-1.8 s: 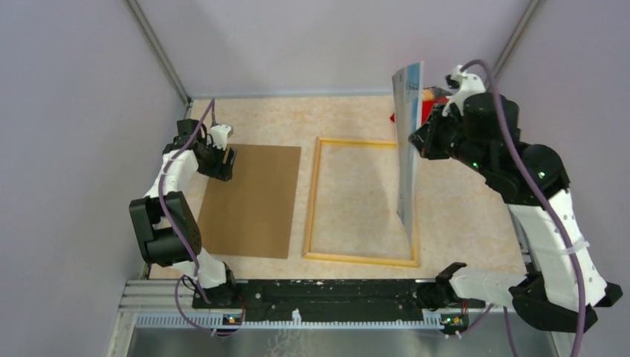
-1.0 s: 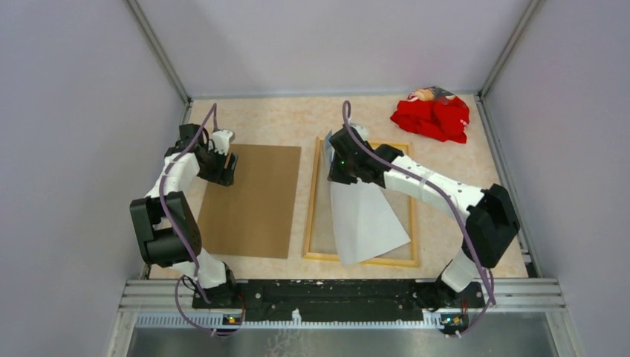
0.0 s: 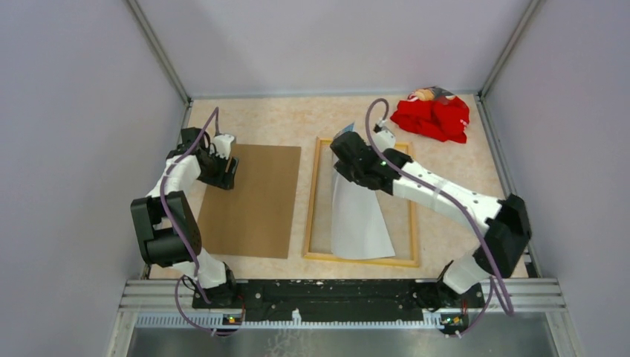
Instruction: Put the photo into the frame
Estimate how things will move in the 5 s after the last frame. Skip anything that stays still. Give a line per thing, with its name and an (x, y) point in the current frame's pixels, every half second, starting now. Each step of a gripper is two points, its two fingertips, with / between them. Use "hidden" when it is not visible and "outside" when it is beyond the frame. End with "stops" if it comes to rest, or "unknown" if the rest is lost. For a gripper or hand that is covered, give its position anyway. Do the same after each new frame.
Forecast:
printed photo with white back: (360, 197) (368, 197) (371, 199) (373, 200) (374, 201) (376, 201) (377, 201) (372, 200) (365, 199) stops
robot's left gripper: (216, 181)/(233, 187) (216, 181)/(233, 187) (216, 181)/(233, 187) (217, 181)/(233, 186) (217, 181)/(233, 186) (217, 181)/(232, 186) (217, 181)/(232, 186) (216, 182)/(233, 188) (216, 182)/(233, 188) (212, 179)/(231, 186) (179, 171)/(193, 175)
robot's right gripper: (341, 164)/(341, 164) (365, 157)/(365, 158) (366, 159)/(366, 160) (355, 158)/(355, 158) (348, 153)/(349, 153) (345, 161)/(346, 161) (355, 160)/(356, 160) (343, 162)/(361, 163) (332, 164)/(357, 165) (326, 164)/(351, 166) (280, 183)/(304, 183)

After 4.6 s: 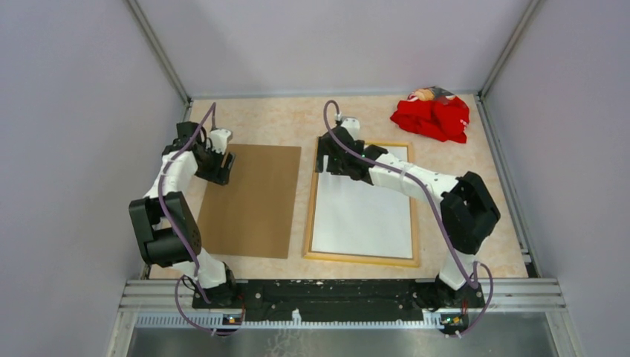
brown backing board: (251, 200) (251, 200) (251, 200) (248, 200) (246, 200) (239, 189) (244, 193) (276, 153) (288, 133) (286, 128) (283, 125)
robot's left gripper: (209, 176)/(227, 182) (176, 178)/(189, 183) (185, 191)/(195, 194) (193, 189)/(202, 192) (194, 189)/(202, 192) (193, 185)/(202, 188) (197, 181)/(212, 187) (235, 151)/(252, 167) (253, 156)/(261, 185) (250, 153)/(256, 174) (247, 150)/(247, 150)
robot's right gripper: (319, 165)/(344, 166) (281, 187)/(304, 188) (274, 188)/(296, 192) (271, 186)/(291, 193) (273, 185)/(289, 194) (252, 169)/(261, 177) (258, 181)/(259, 182) (294, 151)/(294, 152) (319, 126)/(319, 127) (314, 118)/(314, 119) (315, 120)/(316, 123)

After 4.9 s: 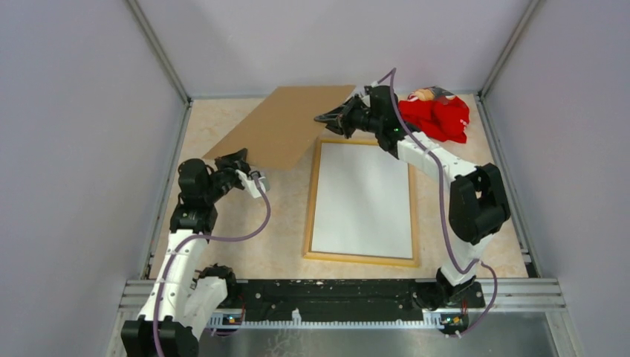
brown backing board: (282, 125) (290, 123) (303, 130) (302, 148) (311, 137) (350, 103) (380, 133) (375, 175) (367, 184) (365, 190) (364, 192)
robot's left gripper: (247, 151)/(247, 151) (244, 142)/(244, 142) (250, 146)/(250, 146) (254, 160)/(254, 160) (249, 136)/(258, 165) (239, 112)/(260, 144) (248, 128)/(267, 154) (252, 136)/(268, 160) (254, 143)/(269, 166) (255, 146)/(270, 168) (255, 148)/(270, 170)
robot's right gripper: (315, 120)/(315, 121) (331, 104)/(342, 107) (358, 133)/(371, 97) (334, 159)/(336, 134) (330, 146)/(330, 145) (346, 79)/(347, 79) (409, 71)/(409, 71) (404, 145)/(404, 145) (401, 156)/(401, 156) (401, 161)/(401, 162) (402, 165)/(402, 165)

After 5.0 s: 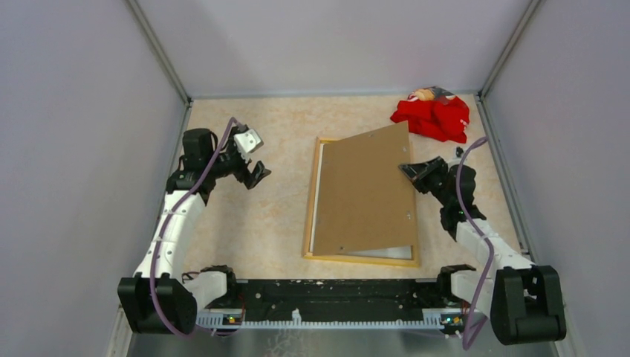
robot's left gripper: (256, 149)/(270, 171) (256, 150)/(271, 171) (256, 150)/(271, 171) (257, 150)/(271, 171) (257, 151)/(272, 172) (257, 152)/(272, 173) (258, 152)/(272, 174) (258, 154)/(272, 177) (259, 156)/(273, 178) (259, 157)/(274, 180) (270, 172)/(281, 189)
robot's right gripper: (402, 165)/(402, 165) (401, 164)/(401, 164) (399, 167)/(399, 167) (401, 166)/(401, 166) (403, 162)/(403, 162) (399, 164)/(399, 164) (397, 168)/(397, 168) (391, 171)/(400, 178) (376, 168)/(400, 175) (381, 175)/(408, 180) (353, 179)/(373, 180)

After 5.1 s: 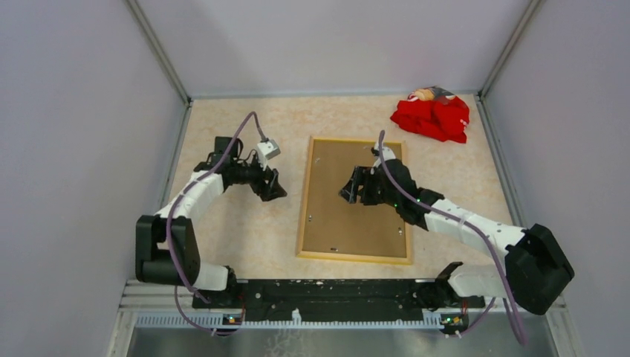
robot's left gripper: (277, 179)/(287, 193) (294, 192)/(299, 198) (299, 201)/(303, 204) stops
robot's right gripper: (341, 191)/(358, 192) (315, 213)/(328, 211) (306, 222)/(318, 219) (302, 220)/(312, 218) (299, 220)/(309, 218) (298, 219)/(307, 217) (296, 219)/(306, 217) (301, 217)/(312, 214) (300, 220)/(311, 218) stops

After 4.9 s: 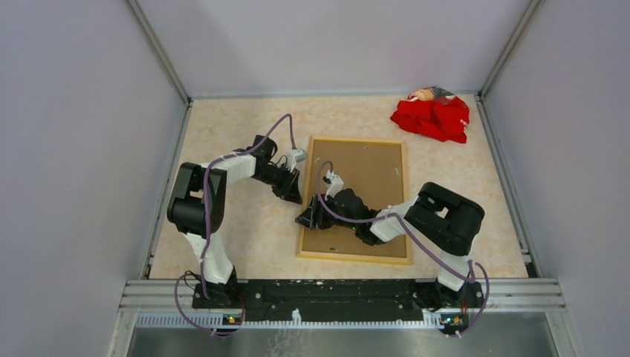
robot's left gripper: (300, 200)/(302, 202) (297, 182)/(301, 185) (302, 167)/(306, 168) (304, 170)/(307, 171) (304, 170)/(307, 171) (304, 170)/(307, 171) (304, 170)/(307, 171) (304, 170)/(307, 171) (304, 170)/(307, 171) (304, 170)/(307, 171) (296, 170)/(301, 173)
robot's right gripper: (296, 218)/(306, 216) (307, 189)/(319, 188) (321, 162)/(332, 163) (314, 161)/(323, 163) (312, 157)/(320, 159) (310, 156)/(318, 157) (308, 155)/(315, 157) (307, 157)/(313, 158) (306, 158)/(312, 158) (305, 157)/(312, 159) (342, 130)/(361, 135)

